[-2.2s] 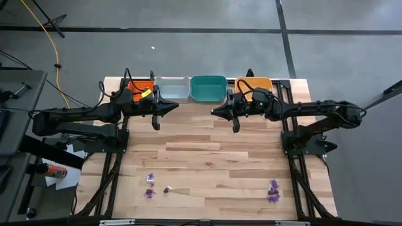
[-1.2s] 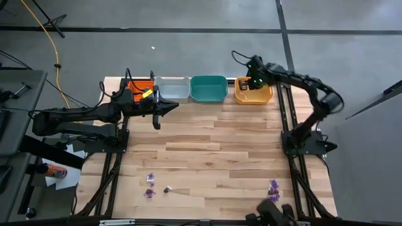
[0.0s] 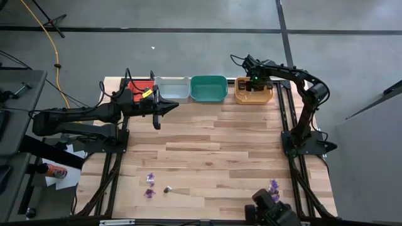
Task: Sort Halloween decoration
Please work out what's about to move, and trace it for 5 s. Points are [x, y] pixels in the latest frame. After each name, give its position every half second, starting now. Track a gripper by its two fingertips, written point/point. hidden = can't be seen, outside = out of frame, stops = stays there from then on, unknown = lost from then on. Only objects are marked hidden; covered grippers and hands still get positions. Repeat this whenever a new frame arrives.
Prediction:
robot's left gripper: [179, 104]/[179, 104] [179, 104]/[179, 104] [179, 105]/[179, 105] [179, 105]/[179, 106] [165, 149]/[164, 149] [152, 173]/[151, 178] [153, 179]/[153, 186] [150, 177]/[150, 183] [151, 179]/[151, 183] [151, 178]/[151, 182] [146, 178]/[146, 181]
robot's right gripper: [249, 92]/[254, 92] [238, 84]/[243, 82] [223, 115]/[223, 111] [220, 120]/[220, 115] [220, 117]/[221, 112] [220, 119]/[221, 113] [221, 119]/[222, 114] [222, 115]/[223, 110] stops

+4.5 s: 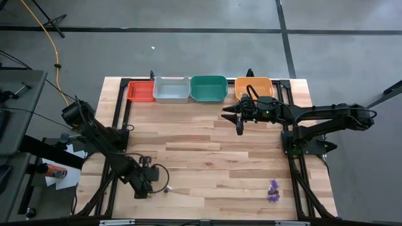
robot's left gripper: [151, 178]/[151, 182] [146, 178]/[146, 181] [142, 179]/[144, 182] [142, 177]/[145, 178] [143, 176]/[146, 177] [143, 176]/[145, 177] [144, 175]/[144, 176] [145, 155]/[145, 155] [172, 117]/[172, 117] [191, 106]/[191, 106] [193, 104]/[193, 104]
robot's right gripper: [222, 115]/[223, 110] [222, 116]/[223, 110] [222, 116]/[223, 111] [222, 116]/[223, 111] [222, 117]/[224, 111] [222, 117]/[224, 112] [222, 117]/[224, 112] [222, 117]/[224, 112] [222, 113]/[224, 108] [220, 108]/[222, 103] [222, 101]/[223, 96]

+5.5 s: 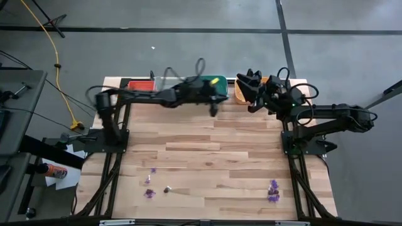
robot's left gripper: [229, 97]/[229, 97] [248, 91]/[248, 91] [243, 83]/[246, 87] [221, 72]/[223, 78] [201, 108]/[201, 108] [182, 113]/[182, 113] stops
robot's right gripper: [237, 80]/[237, 75] [239, 79]/[238, 75] [239, 80]/[238, 75] [239, 80]/[238, 75] [230, 86]/[231, 80] [221, 106]/[222, 101] [220, 112]/[220, 111] [220, 112]/[220, 111] [218, 117]/[218, 117] [254, 158]/[254, 158] [264, 190]/[264, 190]

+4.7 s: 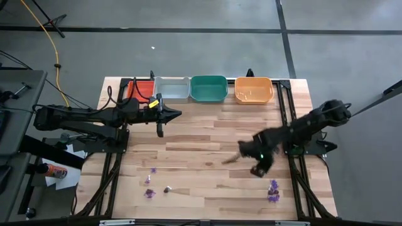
robot's right gripper: [267, 175]/[267, 175] [266, 190]/[266, 189] [265, 188]/[271, 187] [267, 186]/[272, 186] [267, 188]/[273, 187] [264, 187]/[269, 187] [263, 184]/[269, 183] [262, 186]/[266, 184] [265, 188]/[269, 185] stops

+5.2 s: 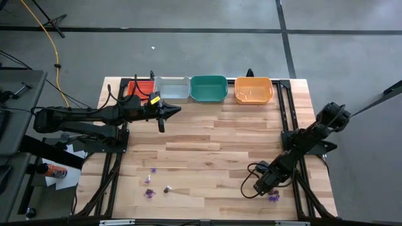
robot's left gripper: [181, 109]/[181, 109] [181, 109]/[181, 109] [181, 109]/[181, 109] [181, 109]/[181, 109] [186, 105]/[186, 105] [186, 101]/[186, 101] [186, 100]/[186, 100] [186, 99]/[186, 99] [186, 99]/[186, 99] [187, 102]/[187, 102] [187, 102]/[187, 102]
robot's right gripper: [268, 186]/[268, 186] [268, 186]/[268, 186] [251, 172]/[251, 172] [222, 133]/[222, 133] [213, 99]/[213, 99] [212, 99]/[212, 99] [230, 75]/[230, 75] [254, 90]/[254, 90] [252, 91]/[257, 92] [222, 92]/[226, 90] [208, 110]/[210, 102]

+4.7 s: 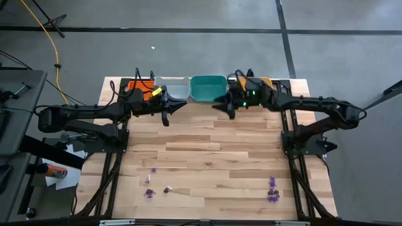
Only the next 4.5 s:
robot's left gripper: [187, 102]/[187, 102] [187, 102]/[187, 102] [187, 102]/[187, 102] [187, 103]/[187, 103] [159, 150]/[159, 155] [141, 179]/[147, 180] [144, 177]/[150, 177] [145, 177]/[151, 177] [146, 175]/[147, 175] [146, 168]/[147, 168]
robot's right gripper: [212, 107]/[213, 102] [208, 110]/[209, 105] [209, 106]/[209, 106] [209, 107]/[209, 107] [211, 110]/[211, 110] [214, 111]/[214, 111] [216, 107]/[216, 107] stops

